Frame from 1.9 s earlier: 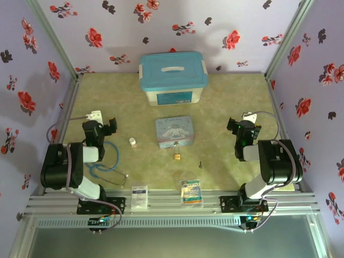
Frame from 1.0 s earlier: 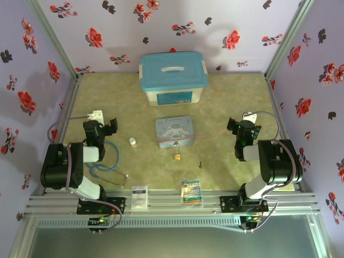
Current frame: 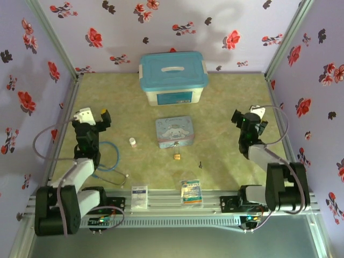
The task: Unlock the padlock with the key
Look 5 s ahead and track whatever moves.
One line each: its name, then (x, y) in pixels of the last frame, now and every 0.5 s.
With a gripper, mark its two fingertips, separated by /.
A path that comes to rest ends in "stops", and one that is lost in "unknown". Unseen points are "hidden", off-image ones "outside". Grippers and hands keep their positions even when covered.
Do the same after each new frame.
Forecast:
small key: (200, 165) (200, 165) (200, 165) hidden hidden hidden (191, 155) (188, 152) (186, 150) (183, 144) (180, 140)
robot's left gripper: (83, 115)/(103, 110) (107, 120)/(121, 114) (151, 140)/(165, 138) (168, 150)/(181, 148) (170, 147)/(183, 145) (170, 147)/(183, 145) (167, 141)/(179, 140) (179, 142)/(187, 142) (185, 144)/(186, 144) (184, 139)/(184, 139) (178, 130)/(178, 130)
robot's right gripper: (241, 112)/(259, 119) (224, 122)/(240, 129) (204, 155)/(216, 156) (200, 165)/(207, 165) (199, 166)/(204, 166) (201, 166)/(202, 166) (199, 162)/(199, 162) (189, 153)/(189, 153) (186, 152)/(186, 152) (182, 148)/(196, 144) (178, 138)/(184, 136)

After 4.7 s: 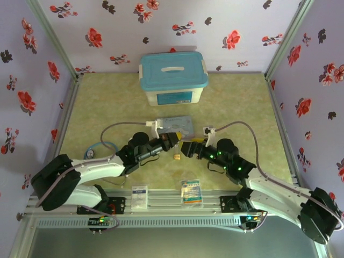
small key: (182, 142) (179, 139) (177, 136) (174, 133) (173, 133) (174, 133) (173, 134) (173, 134) (181, 138) (191, 146) (196, 155)
robot's left gripper: (181, 134)/(181, 134) (176, 127)/(176, 127) (174, 126)/(174, 126) (173, 126)/(173, 126) (172, 125)/(172, 125) (173, 125)/(173, 125) (173, 125)/(173, 125) (174, 125)/(174, 125) (169, 125)/(173, 126) (168, 136)/(177, 135) (171, 152)/(182, 151)
robot's right gripper: (181, 142)/(191, 140) (176, 135)/(179, 134) (176, 134)/(177, 133) (175, 134)/(176, 134) (175, 133)/(175, 133) (176, 133)/(176, 133) (174, 135)/(174, 134) (175, 134)/(175, 134) (179, 137)/(179, 137) (192, 145)/(192, 145) (198, 156)/(198, 156)

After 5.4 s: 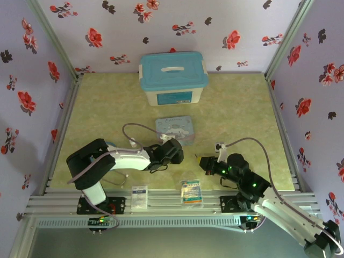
small key: (197, 157) (195, 158) (190, 162) (184, 155) (181, 152) (183, 153) (183, 152) (183, 151) (183, 150) stops
robot's left gripper: (174, 154)/(181, 154) (179, 153)/(180, 153) (178, 151)/(179, 150) (178, 147)/(179, 146) (178, 145)/(179, 144) (178, 144)/(179, 144) (178, 144)/(179, 143) stops
robot's right gripper: (198, 158)/(198, 158) (197, 159)/(197, 159) (191, 160)/(191, 160) (187, 155)/(187, 155) (183, 153)/(183, 153) (185, 154)/(185, 154) (186, 153)/(186, 153) (185, 152)/(185, 152) (186, 152)/(186, 152) (185, 151)/(185, 151) (184, 150)/(184, 150)

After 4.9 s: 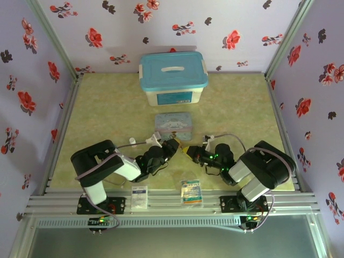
small key: (182, 148) (182, 148) (183, 148) (186, 146) (184, 147) (185, 146) (190, 150) (198, 149) (205, 152) (200, 156) (197, 150)
brass padlock: (178, 142) (178, 141) (179, 141) (180, 141) (180, 141) (180, 141) (181, 143) (182, 144) (182, 147) (181, 150) (181, 151)
robot's left gripper: (178, 142)/(179, 141) (179, 141)/(180, 140) (180, 141)/(180, 140) (181, 141)/(182, 140) (181, 141)/(181, 140) (181, 141)/(182, 140) (182, 143)/(182, 142) (183, 143)/(184, 142) (182, 148)/(182, 147) (180, 151)/(183, 148) (176, 145)/(182, 143)
robot's right gripper: (184, 150)/(184, 150) (184, 149)/(184, 149) (185, 148)/(185, 148) (188, 146)/(188, 146) (185, 147)/(185, 147) (188, 145)/(188, 145) (189, 145)/(189, 145) (195, 147)/(195, 147) (207, 149)/(207, 149) (202, 152)/(202, 152) (198, 145)/(198, 145)

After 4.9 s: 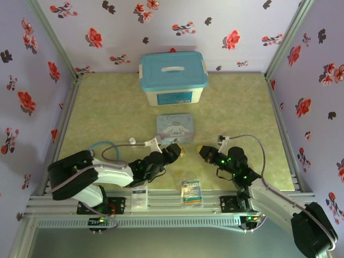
small key: (197, 151) (196, 148) (195, 145) (193, 142) (189, 139) (188, 138) (188, 138) (189, 138) (190, 139) (192, 143) (194, 147)
robot's left gripper: (175, 148)/(180, 145) (186, 142)/(190, 141) (191, 140)/(193, 140) (193, 138)/(193, 138) (189, 133)/(189, 133) (189, 132)/(189, 132) (188, 130)/(188, 130) (188, 130)/(188, 130) (179, 131)/(185, 129) (166, 146)/(178, 142) (171, 152)/(181, 149)
robot's right gripper: (198, 147)/(198, 147) (195, 139)/(195, 139) (195, 139)/(195, 139) (195, 140)/(198, 142) (190, 137)/(191, 139) (190, 137)/(189, 137) (190, 136)/(189, 136) (190, 136)/(190, 136) (192, 139)/(192, 139) (194, 146)/(194, 146) (196, 148)/(196, 148)

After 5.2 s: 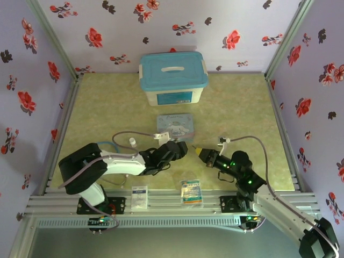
small key: (195, 148) (197, 147) (198, 148) (198, 154) (197, 154) (193, 151) (189, 145) (189, 145) (189, 145) (187, 142) (187, 142)
brass padlock: hidden hidden hidden hidden (183, 144) (183, 142) (182, 140) (182, 138) (181, 137) stops
robot's left gripper: (173, 148)/(184, 145) (177, 150)/(186, 148) (182, 149)/(184, 148) (183, 149)/(184, 148) (184, 144)/(185, 143) (183, 142)/(184, 141) (183, 141)/(184, 140) (183, 138)/(183, 137) stops
robot's right gripper: (197, 149)/(197, 149) (199, 149)/(200, 149) (200, 149)/(200, 149) (197, 156)/(197, 156) (197, 152)/(197, 152) (195, 151)/(195, 151) (190, 145)/(190, 145) (191, 145)/(191, 145) (191, 146)/(191, 146) (189, 143)/(189, 143) (189, 144)/(189, 144)

